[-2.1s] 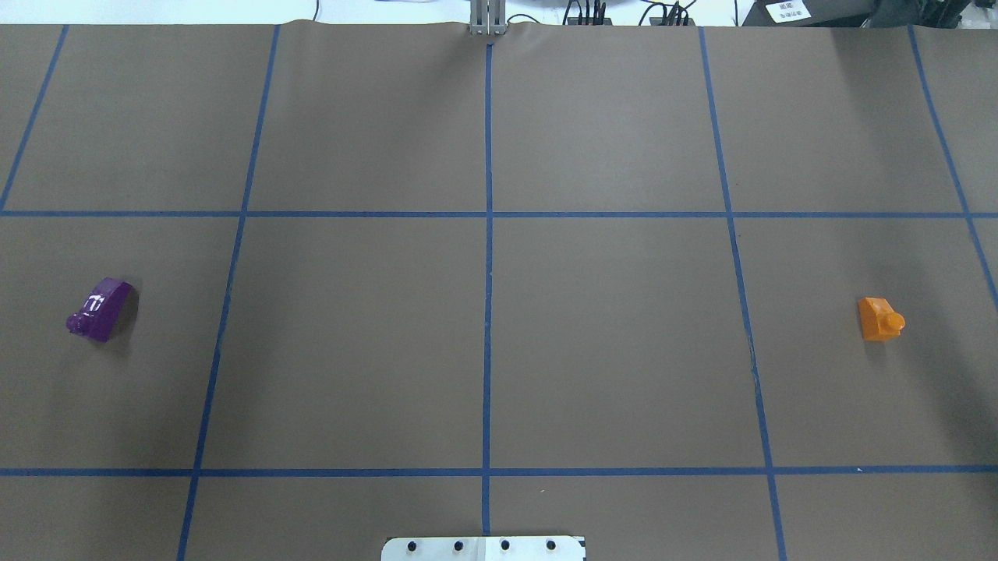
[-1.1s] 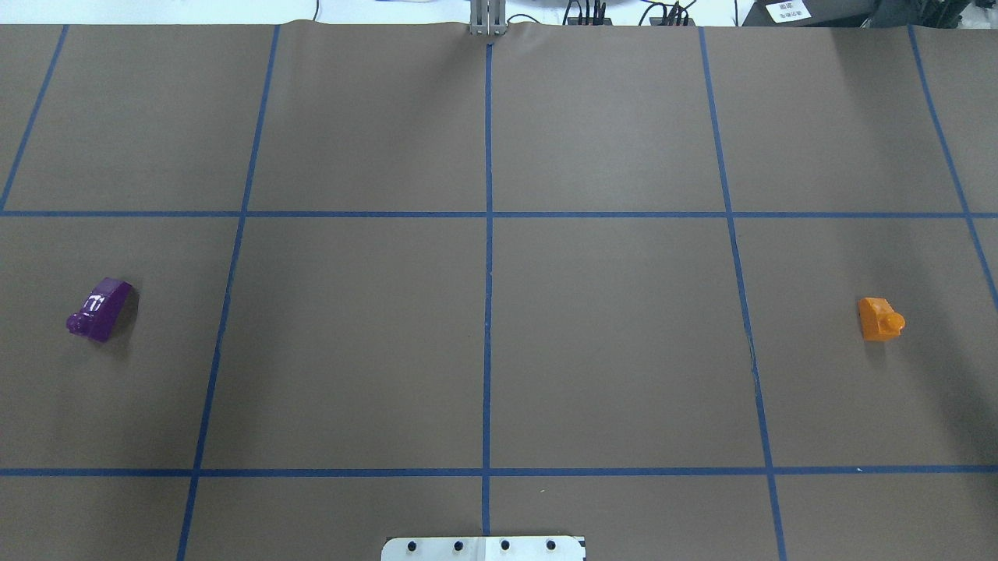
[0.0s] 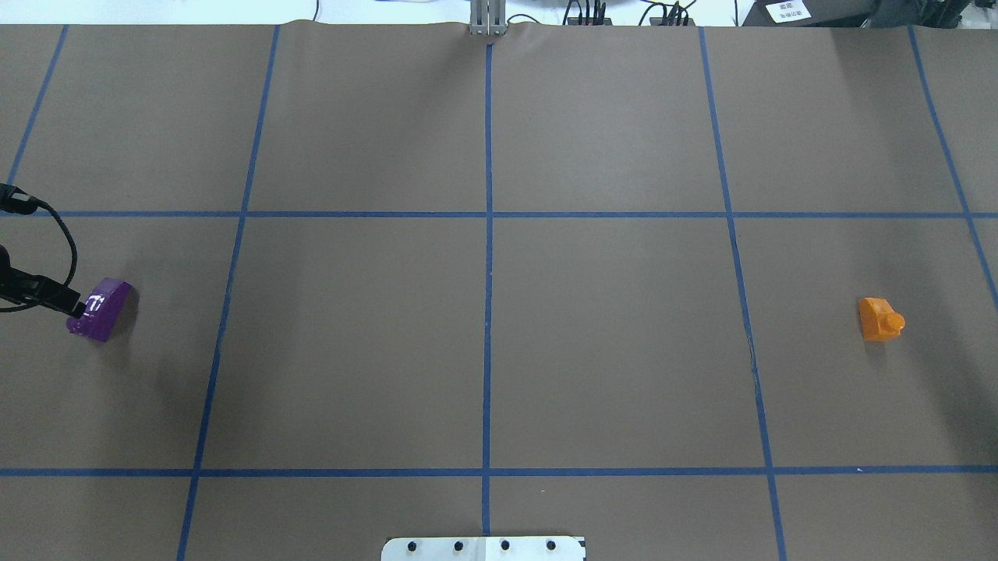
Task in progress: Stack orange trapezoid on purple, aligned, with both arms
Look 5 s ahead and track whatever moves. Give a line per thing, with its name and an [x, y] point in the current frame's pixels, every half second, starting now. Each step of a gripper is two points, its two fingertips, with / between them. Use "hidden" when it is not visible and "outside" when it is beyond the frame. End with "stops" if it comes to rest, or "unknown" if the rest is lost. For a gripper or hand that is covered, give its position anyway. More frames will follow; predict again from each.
purple trapezoid block: [100, 310] [100, 310] [100, 310] [149, 305] [260, 292] [369, 282] [465, 282] [480, 288] [485, 293] stops
robot's left gripper: [23, 299]/[78, 312] [64, 304]/[118, 317] [70, 315]/[115, 325] [94, 321]/[114, 326] [206, 272]/[227, 273] [362, 297]/[385, 298] [453, 295]/[476, 297] [470, 301]/[492, 303] [475, 308]/[497, 310] stops

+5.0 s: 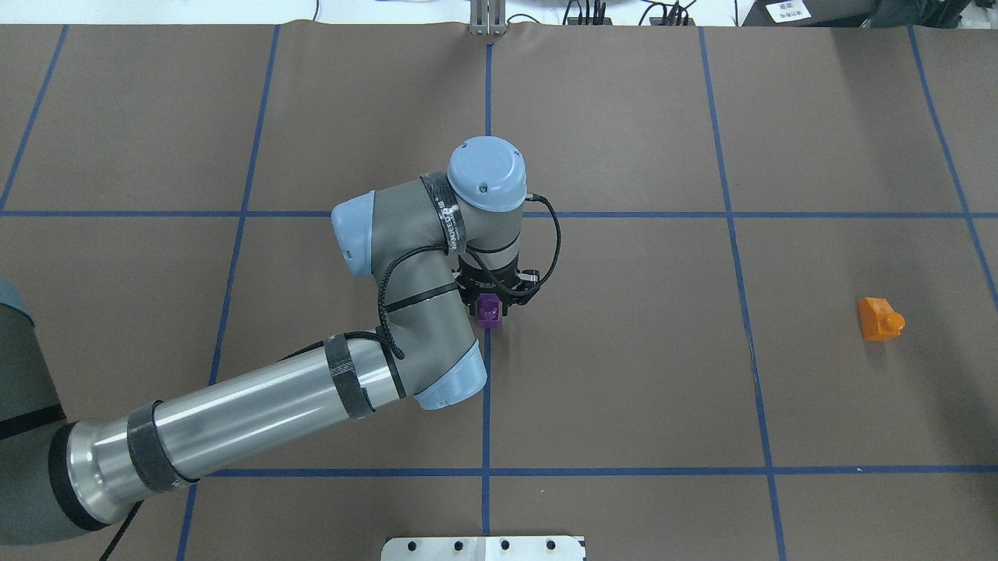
orange trapezoid block: [879, 319] [879, 319] [879, 319] [879, 319] [879, 319] [879, 318] [863, 300] [796, 266] [615, 287] [476, 306] [480, 301]
robot's left gripper: [475, 309]/[501, 310] [468, 288]/[527, 288] [465, 277]/[527, 274] [459, 280]/[521, 277] [457, 283]/[519, 279] [457, 283]/[519, 279] [448, 270]/[510, 266] [331, 287]/[394, 293] [246, 312]/[309, 321] [240, 318]/[303, 327] [241, 319]/[304, 328]
robot's right gripper: outside outside [940, 294]/outside [882, 312]/[938, 311] [868, 320]/[923, 317] [859, 325]/[908, 322] [859, 312]/[880, 311] [789, 269]/[811, 268] [581, 297]/[604, 298] [457, 318]/[481, 319] [466, 300]/[489, 301]

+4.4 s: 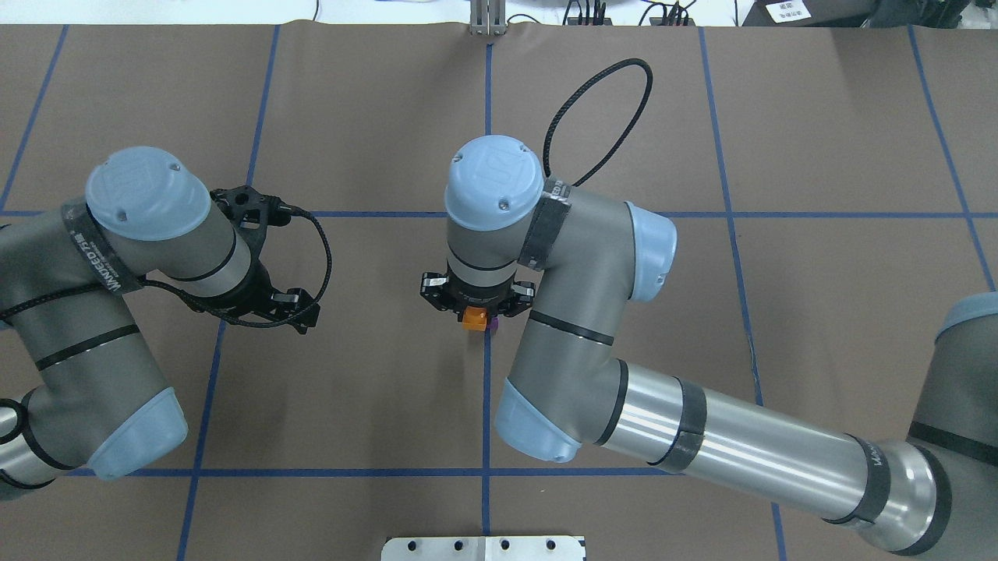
robot's left gripper: [240, 317]/[303, 326] [240, 319]/[303, 328] [242, 318]/[305, 327] [244, 318]/[307, 327] [245, 318]/[308, 327] [245, 318]/[308, 327] [246, 318]/[309, 327] [246, 318]/[309, 327] [237, 310]/[300, 319] [134, 283]/[201, 295] outside/[47, 251]
robot's right gripper: [466, 315]/[489, 317] [462, 303]/[485, 304] [472, 302]/[495, 302] [476, 305]/[498, 304] [478, 311]/[500, 310] [480, 315]/[502, 313] [480, 316]/[502, 314] [468, 312]/[508, 310] [491, 277]/[554, 278] [690, 239]/[755, 242] [920, 207]/[985, 203]

